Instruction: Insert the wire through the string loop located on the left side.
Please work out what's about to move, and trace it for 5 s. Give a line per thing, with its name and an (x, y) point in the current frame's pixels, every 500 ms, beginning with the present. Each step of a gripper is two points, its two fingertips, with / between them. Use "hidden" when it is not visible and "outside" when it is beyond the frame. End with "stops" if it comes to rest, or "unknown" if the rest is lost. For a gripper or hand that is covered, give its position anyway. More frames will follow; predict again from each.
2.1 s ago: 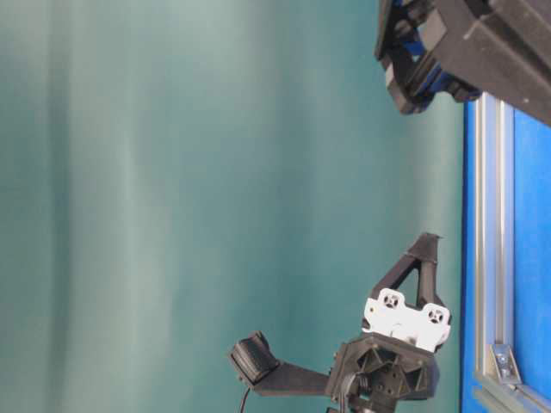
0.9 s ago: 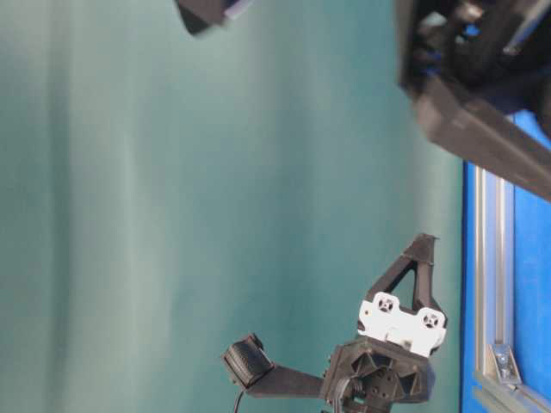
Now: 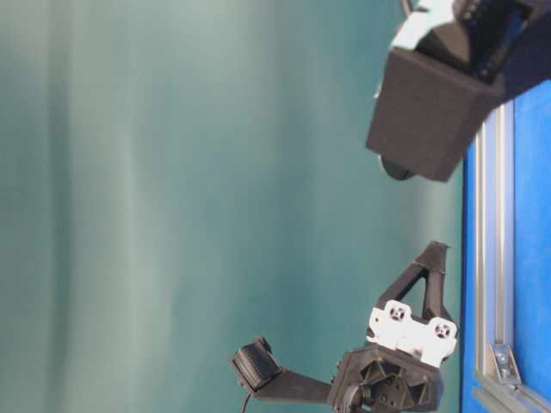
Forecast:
left gripper: (449, 246)/(443, 244) (450, 248)/(445, 245) (452, 249)/(447, 246) (454, 250)/(449, 247) (454, 250)/(449, 247) (455, 250)/(450, 247) (457, 250)/(452, 248) (460, 250)/(455, 248) stops

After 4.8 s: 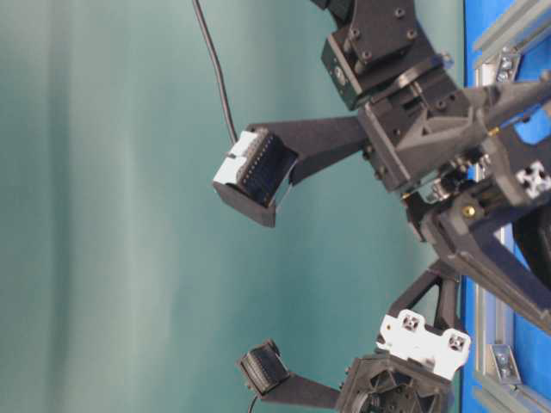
left gripper: (462, 253)/(457, 250) (462, 253)/(457, 250) (462, 253)/(457, 250) (462, 253)/(457, 250) (463, 253)/(458, 250) (464, 254)/(459, 251) (464, 255)/(459, 253) (465, 301)/(460, 299) (465, 393)/(459, 391) outside outside

